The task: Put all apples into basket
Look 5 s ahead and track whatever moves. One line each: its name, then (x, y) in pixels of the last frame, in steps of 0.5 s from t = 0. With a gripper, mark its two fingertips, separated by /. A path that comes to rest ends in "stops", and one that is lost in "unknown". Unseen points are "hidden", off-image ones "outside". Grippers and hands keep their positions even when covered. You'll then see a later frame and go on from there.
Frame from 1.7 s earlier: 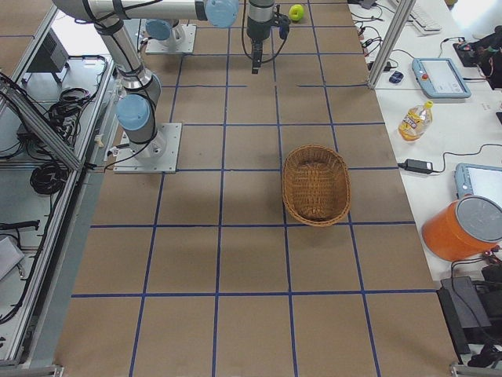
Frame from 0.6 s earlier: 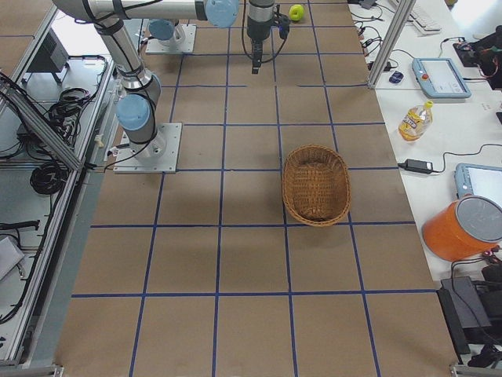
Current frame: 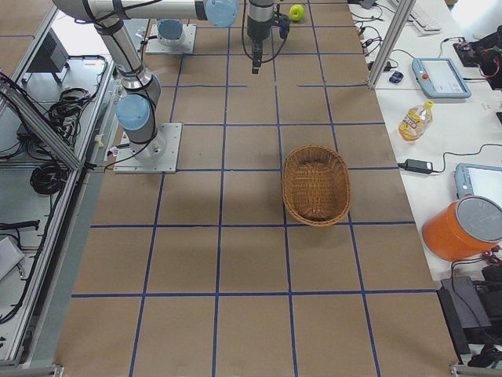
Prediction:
dark red apple: hidden hidden hidden hidden hidden (257, 75) (262, 78) (269, 83) (273, 86) stops
robot's left gripper: (259, 8)/(258, 16) (258, 20)/(258, 27) (257, 26)/(257, 33) (258, 29)/(258, 34) (258, 50)/(259, 56) (258, 66)/(258, 72) (264, 58)/(264, 65) (275, 19)/(275, 28) outside/(265, 3) outside/(259, 3) (261, 2)/(257, 8)
robot's right gripper: (255, 57)/(255, 73) (255, 57)/(255, 73) (255, 57)/(255, 73) (255, 58)/(255, 74) (255, 58)/(255, 74) (256, 59)/(256, 75) (255, 61)/(255, 77) (256, 66)/(256, 82) (263, 63)/(254, 77) (283, 64)/(272, 77) (287, 74)/(276, 86)

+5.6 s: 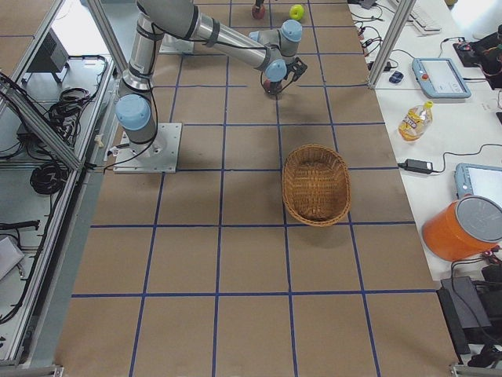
dark red apple: (273, 86) (274, 84) (275, 82) (277, 86) (288, 122) (299, 159) (308, 188) (311, 201) (315, 209) stops
red-yellow apple: (258, 12) hidden hidden hidden hidden hidden (255, 79) stops
robot's left gripper: (261, 6)/(257, 11) (269, 4)/(265, 9) (268, 19)/(265, 21) (260, 32)/(259, 35) (258, 51)/(257, 57) (256, 68)/(254, 75) (272, 41)/(272, 48) outside/(285, 6) outside/(290, 1) outside/(293, 3) (298, 5)/(295, 10)
robot's right gripper: (284, 79)/(274, 91) (281, 81)/(271, 92) (279, 82)/(271, 92) (284, 77)/(276, 87) (295, 99)/(288, 110) (305, 146)/(300, 160) (321, 184)/(320, 200) (323, 192)/(322, 209) (319, 179)/(318, 198) (308, 117)/(303, 133) (287, 72)/(279, 85)

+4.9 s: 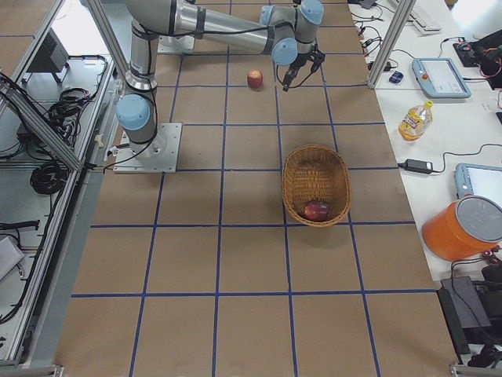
red-yellow apple: (255, 79) (255, 79) (255, 79) (257, 78) (259, 77) (264, 80) (287, 102) (310, 124) (320, 148) (321, 174) (321, 186)
green apple: (296, 13) (296, 13) (296, 13) (287, 16) (277, 19) (269, 22) hidden hidden hidden (256, 82) (256, 82)
robot's left gripper: (298, 5)/(294, 9) (298, 7)/(295, 12) (296, 9)/(294, 12) (290, 8)/(288, 10) (274, 16)/(274, 18) (269, 22)/(268, 26) (263, 35)/(264, 40) (258, 53)/(260, 60) (258, 66)/(260, 73) (256, 73)/(259, 80) (266, 59)/(270, 67)
robot's right gripper: (294, 79)/(286, 92) (278, 66)/(270, 77) (269, 70)/(260, 80) (263, 73)/(254, 84) (257, 72)/(249, 82) (264, 72)/(257, 81) (290, 84)/(283, 95) (314, 114)/(310, 127) (324, 145)/(322, 161) (321, 171)/(321, 187) (319, 181)/(319, 197)

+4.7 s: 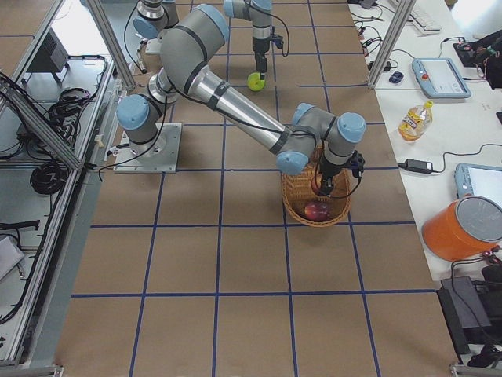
robot's left gripper: (259, 70)/(262, 78) (271, 47)/(274, 55) (273, 9)/(272, 18) outside outside stops
robot's right gripper: (320, 177)/(321, 194) (319, 180)/(320, 198) (325, 152)/(326, 171) (310, 96)/(306, 111) (285, 71)/(276, 82) (269, 71)/(258, 81) (265, 73)/(253, 83) (263, 72)/(252, 82) (261, 73)/(250, 84) stops

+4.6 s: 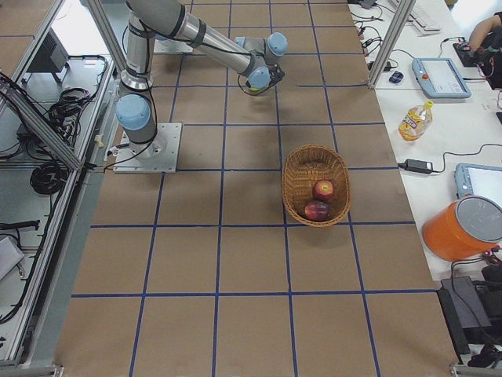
green apple: (256, 82) (262, 80) (269, 78) (281, 87) (301, 112) (310, 142) (311, 155) (311, 165) (313, 169) (317, 169) (317, 169)
robot's right gripper: (260, 74)/(248, 85) (260, 74)/(250, 85) (265, 71)/(255, 82) (289, 71)/(278, 84) (304, 104)/(296, 117) (313, 136)/(306, 148) (316, 154)/(310, 165) (315, 160)/(308, 171) (309, 151)/(302, 163) (298, 115)/(289, 129) (279, 79)/(269, 95)

